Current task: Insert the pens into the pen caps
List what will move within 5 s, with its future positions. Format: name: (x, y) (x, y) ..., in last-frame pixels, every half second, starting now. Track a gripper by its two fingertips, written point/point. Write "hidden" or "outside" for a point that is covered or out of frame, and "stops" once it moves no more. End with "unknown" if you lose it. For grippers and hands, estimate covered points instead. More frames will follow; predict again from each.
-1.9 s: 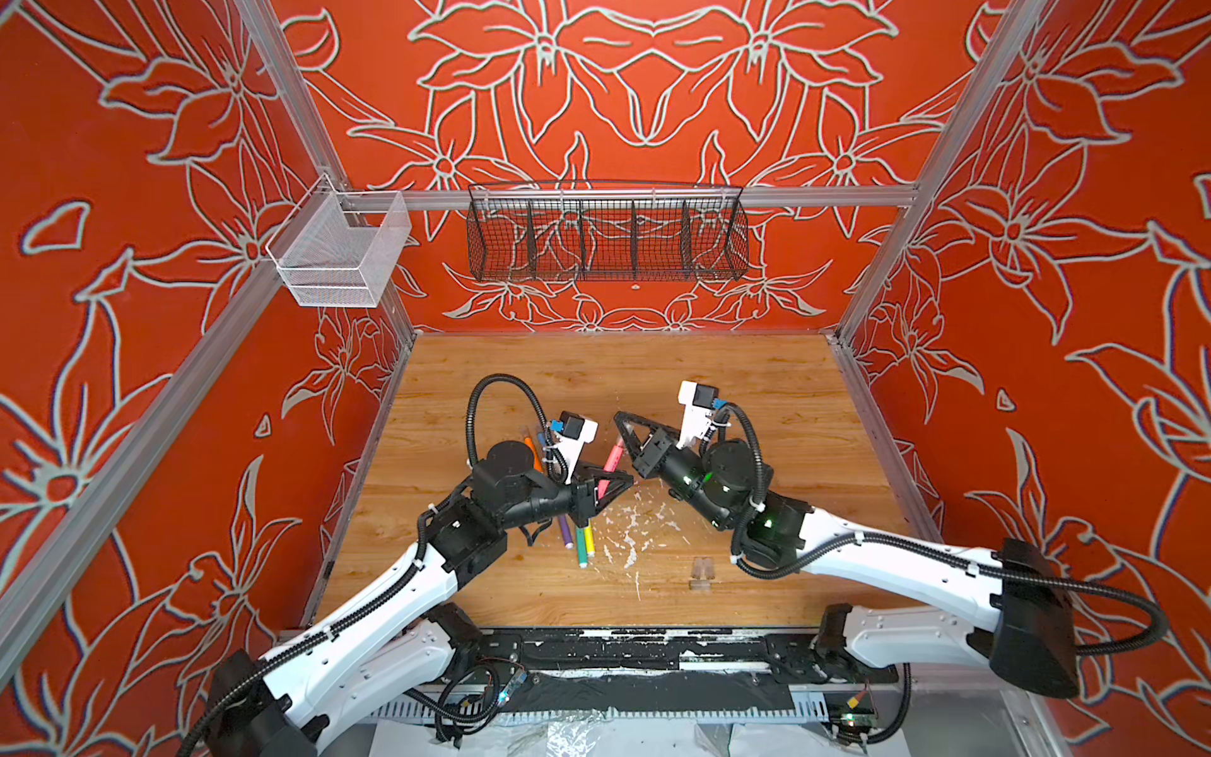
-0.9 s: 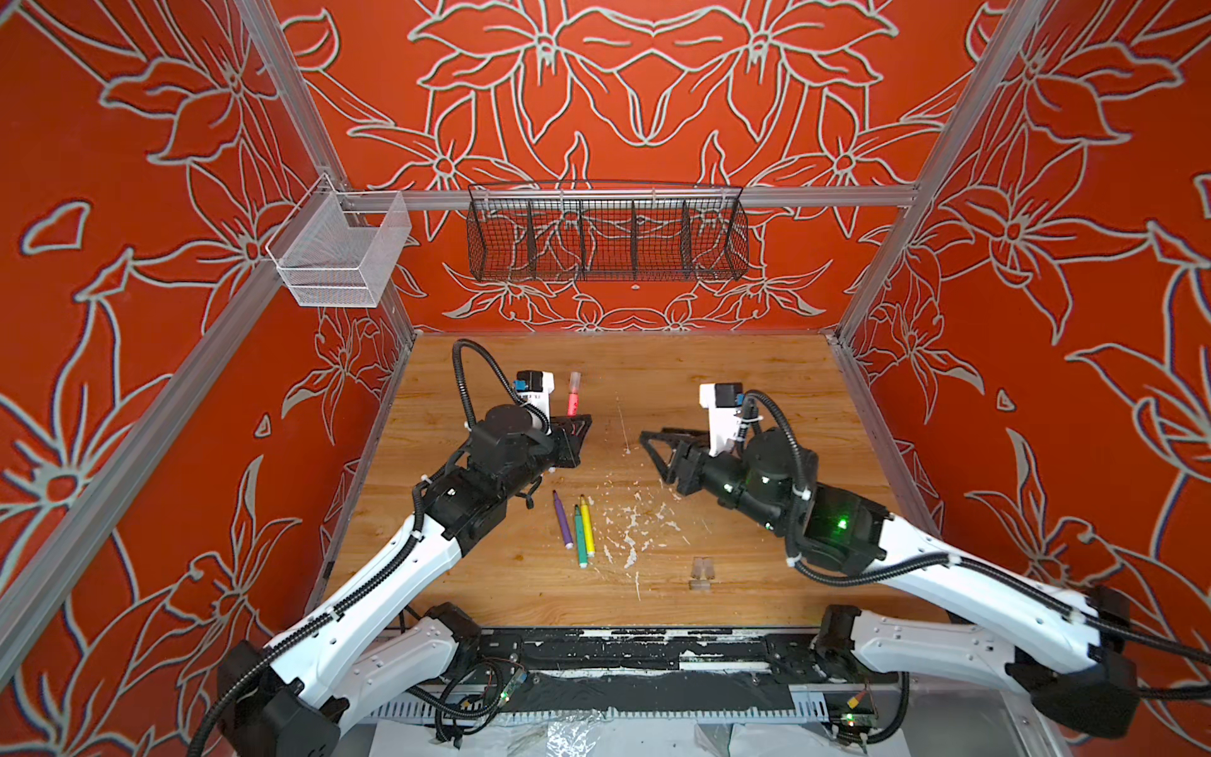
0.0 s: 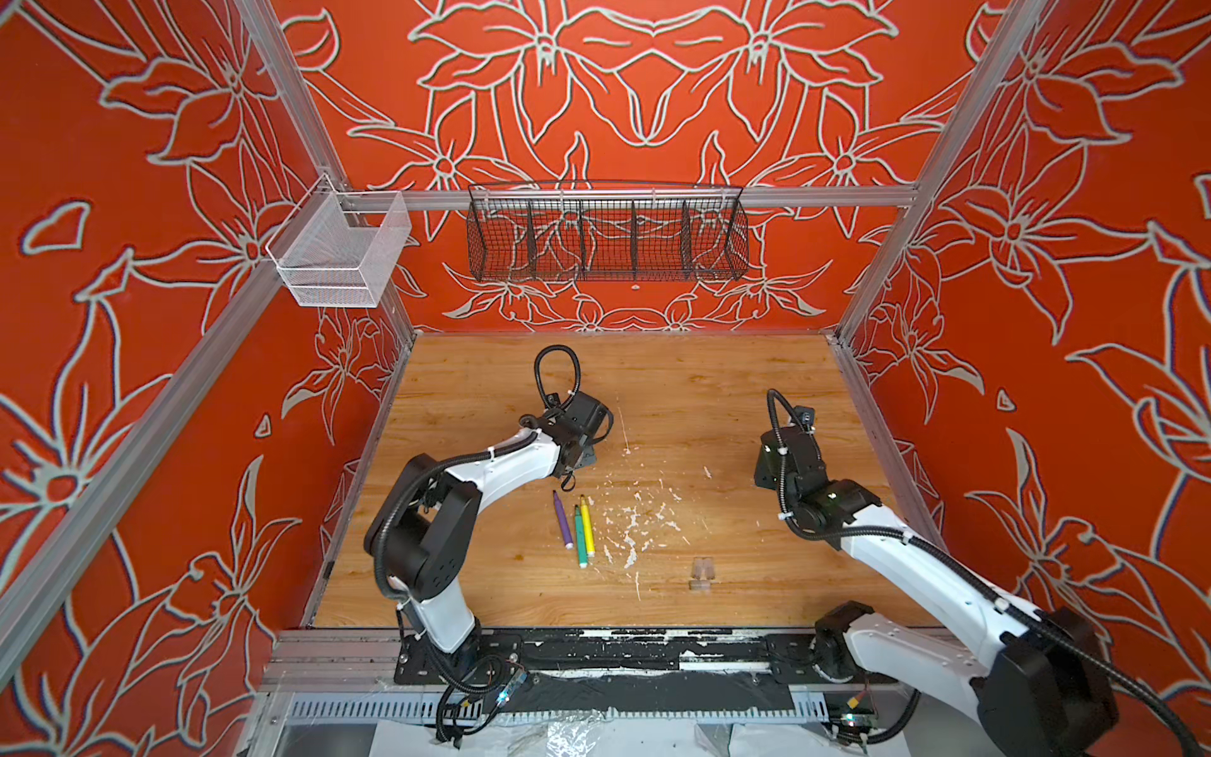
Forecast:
left gripper: (588, 456)/(577, 456) (577, 454)/(566, 454) (579, 454)/(562, 454) (581, 447)/(562, 447) (611, 511)/(592, 511) (628, 551)/(607, 551) (623, 552)/(604, 552) (615, 549)/(599, 549) (614, 536)/(602, 536) (623, 519)/(612, 519) (637, 500)/(626, 499)
right gripper: (759, 477)/(766, 469) (759, 481)/(770, 475) (759, 481)/(770, 475) (759, 481)/(770, 475) (759, 481)/(770, 475) (759, 481)/(770, 475) (759, 481)/(770, 475) (759, 481)/(770, 475) (759, 482)/(769, 475) (745, 480)/(754, 472) (715, 474)/(724, 467)

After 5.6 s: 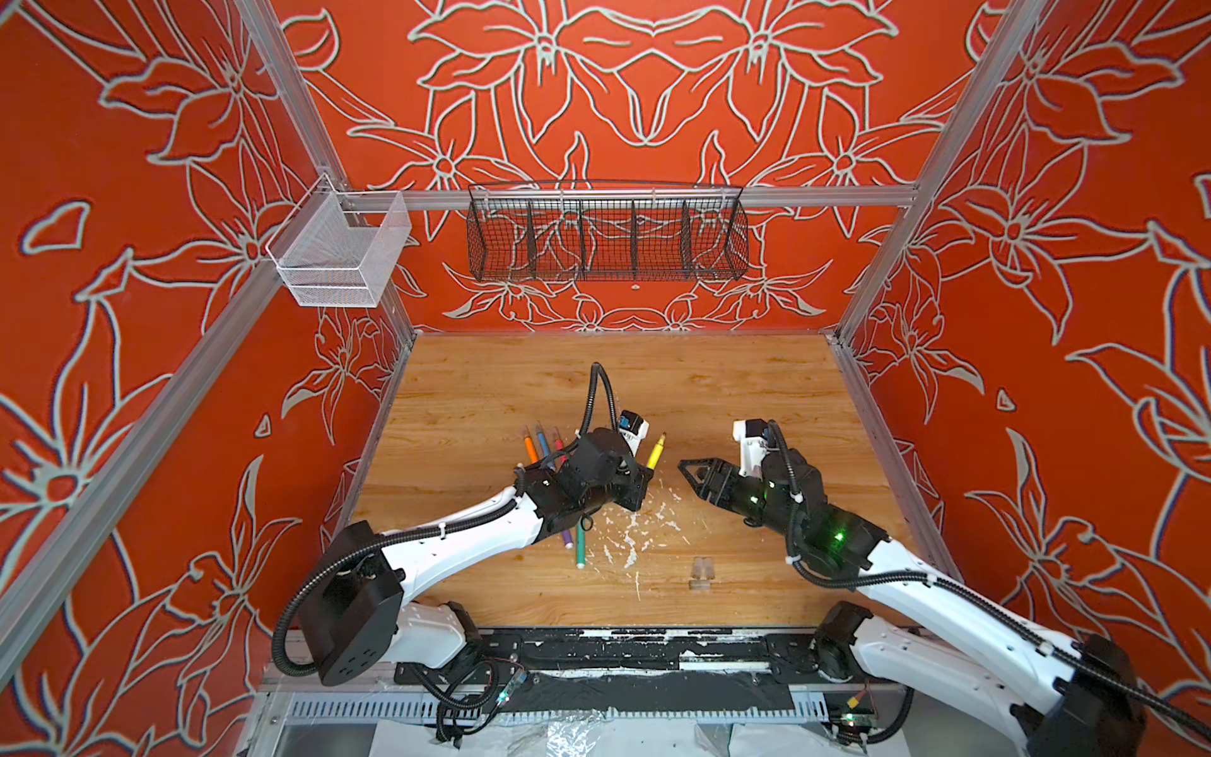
yellow pen: (651, 462) (656, 474) (656, 481) (650, 483) (633, 473) (608, 454) stops
left gripper: (653, 477)/(643, 475) (660, 482)/(650, 479) (665, 488)/(655, 483) (663, 492)/(654, 486) (646, 483)/(636, 479) (623, 464)/(609, 464) stops
right gripper: (679, 467)/(689, 460) (665, 459)/(676, 453) (652, 458)/(664, 452) (643, 464)/(656, 457) (658, 481)/(671, 473) (697, 517)/(709, 510) (699, 545)/(714, 540) (702, 573)/(718, 571) stops

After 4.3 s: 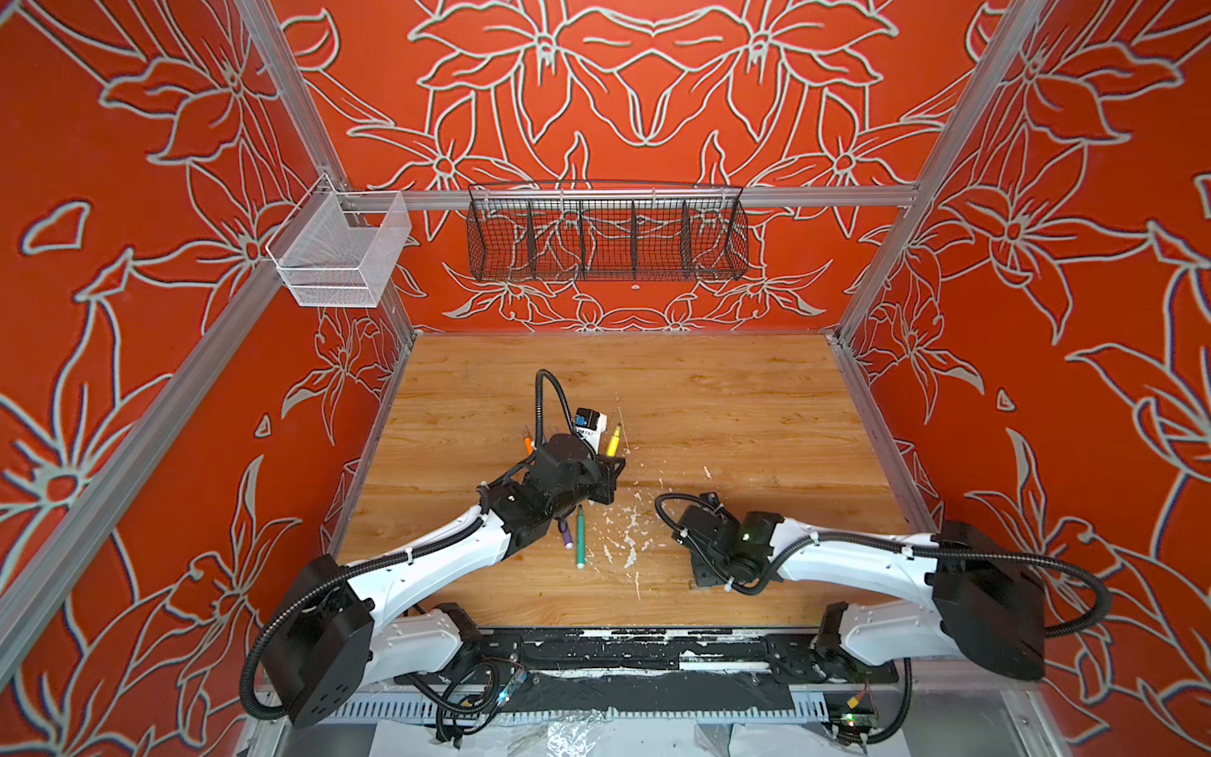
yellow pen: (609, 454) (609, 456) (613, 462) (619, 467) (625, 474) (628, 475) (627, 473) (625, 476) stops
clear pen cap: hidden hidden hidden hidden (674, 431) (651, 426) (646, 431) (640, 439) (635, 446) stops
left gripper: (624, 464)/(611, 464) (624, 466)/(611, 466) (628, 471)/(617, 469) (636, 475)/(626, 473) (644, 482)/(635, 480) (647, 484)/(638, 481) (645, 483)/(638, 481) (645, 485)/(638, 482) (644, 488)/(636, 484) stops
right gripper: (698, 579)/(713, 577) (700, 579)/(710, 577) (711, 568)/(719, 566) (723, 477)/(729, 473) (678, 430)/(683, 426) (649, 418)/(655, 416) (644, 425)/(650, 421) (638, 434)/(644, 430) (635, 440)/(640, 436) stops

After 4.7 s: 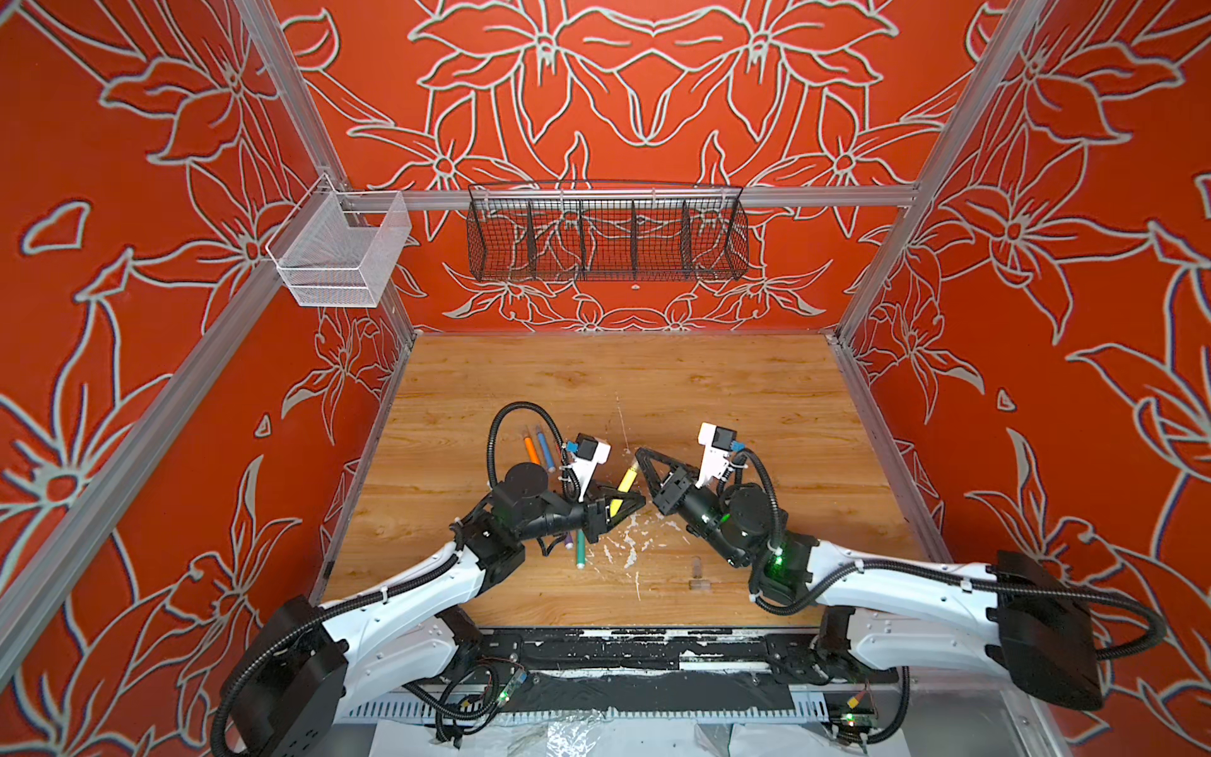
yellow pen: (623, 488) (620, 482) (617, 475) (615, 477) (617, 483) (626, 459) hidden hidden hidden hidden hidden
clear pen cap: (636, 460) (632, 453) (628, 447) (626, 449) (628, 454) (641, 432) hidden hidden hidden hidden hidden
left gripper: (645, 500)/(638, 496) (642, 493)/(635, 489) (640, 486)/(632, 483) (640, 486)/(632, 483) (640, 492)/(632, 488) (649, 470)/(641, 466) (627, 464)/(619, 462) (598, 462)/(589, 462) stops
right gripper: (636, 452)/(641, 449) (633, 442)/(643, 437) (630, 431)/(645, 426) (617, 433)/(624, 428) (619, 437)/(624, 433) (635, 412)/(640, 408) (671, 417)/(678, 413) (713, 431)/(722, 425) (758, 462)/(765, 456) (775, 489)/(782, 480) (776, 491)/(783, 482)

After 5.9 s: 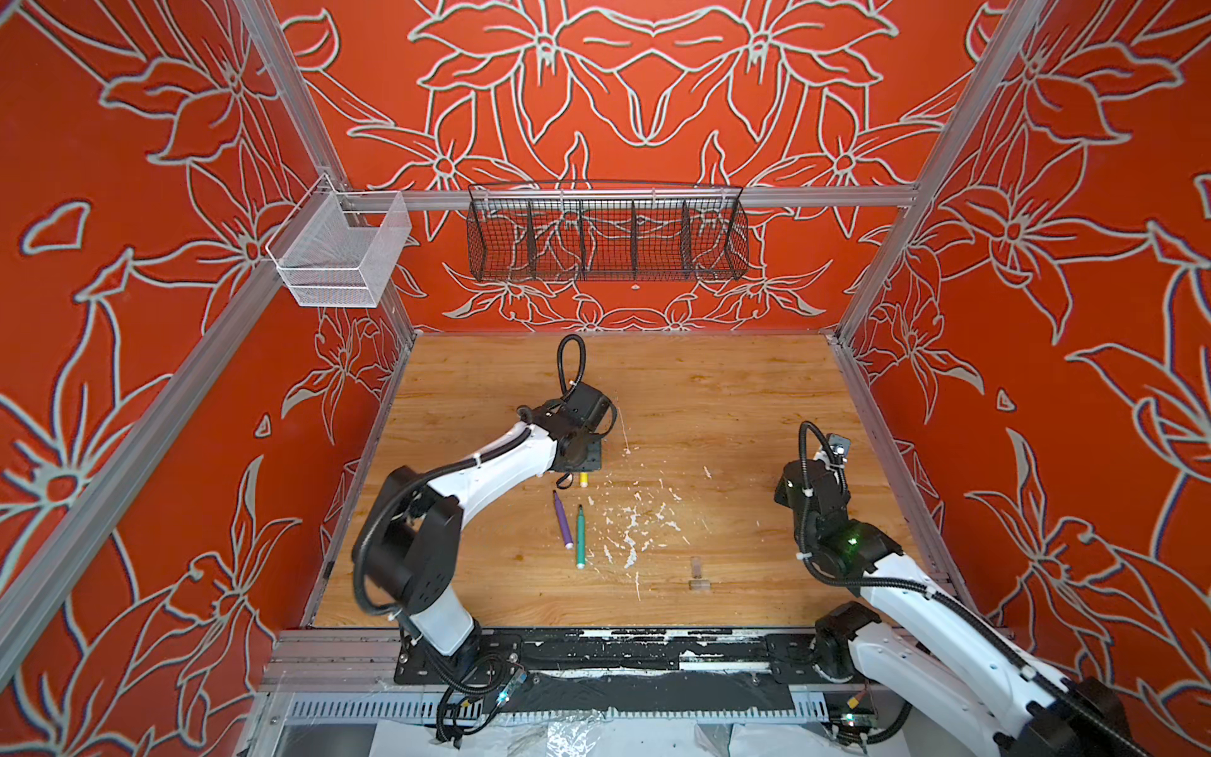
green pen: (579, 536) (579, 536) (579, 536) hidden hidden hidden (624, 467) (638, 469) (649, 483) (646, 484) (638, 482)
left gripper: (598, 464)/(577, 464) (602, 542)/(581, 542) (602, 553)/(582, 553) (599, 555)/(585, 555) (611, 532)/(599, 532) (632, 496)/(620, 496) (630, 484)/(618, 482) (643, 480)/(633, 477) (655, 491)/(645, 487) stops
right gripper: (776, 496)/(783, 486) (776, 496)/(783, 486) (776, 496)/(783, 486) (776, 496)/(783, 486) (772, 486)/(780, 478) (766, 471)/(775, 465) (701, 474)/(712, 468) (653, 474)/(664, 469) (644, 456)/(656, 451) (639, 459)/(651, 453) (631, 463)/(644, 456)

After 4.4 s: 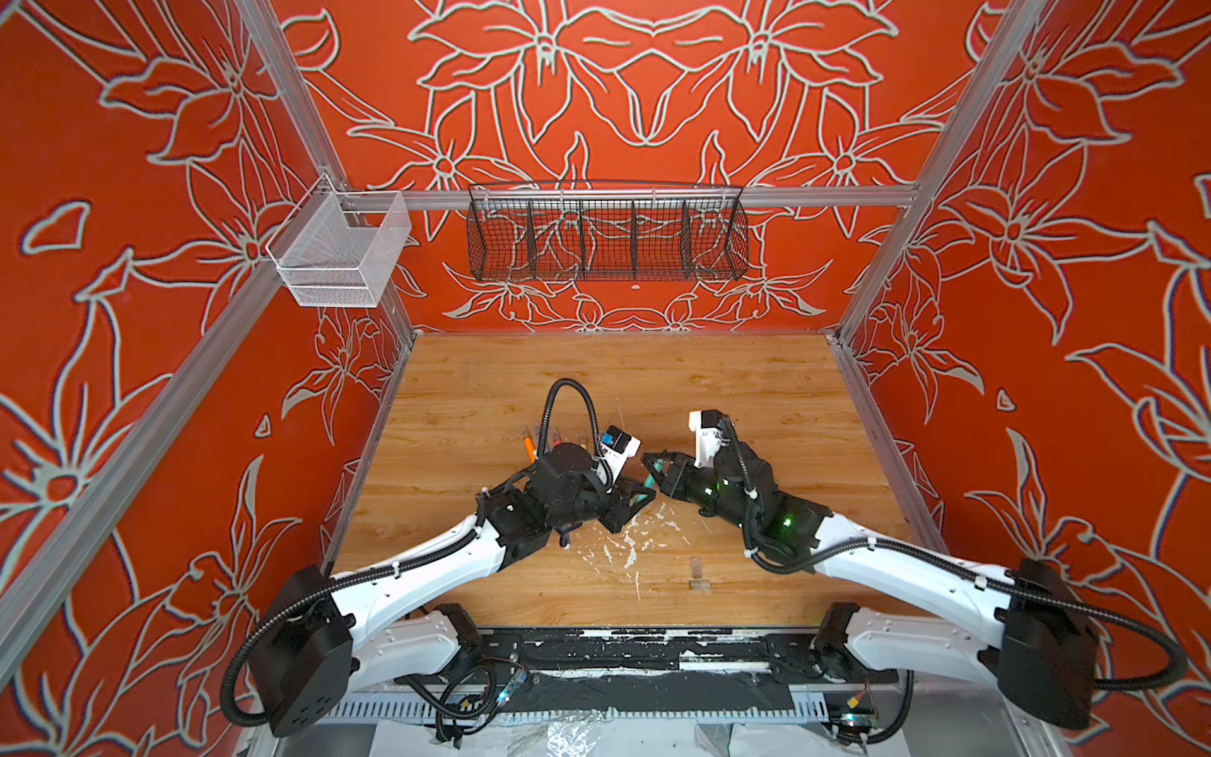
green pen: (647, 484) (640, 483) (632, 481) (594, 456) (592, 454) (592, 454) (592, 456) (592, 458) (592, 460) (596, 469) (604, 476)
clear pen cap: (696, 570) (696, 570) (696, 570) (696, 570) (696, 570) hidden hidden hidden hidden hidden (641, 414)
left gripper: (655, 494)/(645, 488) (651, 500)/(641, 492) (647, 492)/(638, 486) (605, 467)/(594, 466) (604, 464)/(592, 464) (604, 464)/(592, 464) (604, 465)/(593, 465) (605, 467)/(594, 467) (609, 467)/(598, 467) (615, 477)/(605, 475) (624, 482)/(616, 478)
right gripper: (641, 458)/(653, 452) (630, 464)/(643, 456) (636, 462)/(647, 456) (670, 517)/(681, 509) (701, 579)/(716, 577) (684, 582)/(701, 580) (680, 576)/(691, 575) (675, 568)/(683, 566) (672, 537)/(679, 536) (672, 447)/(677, 443) (645, 414)/(651, 410)

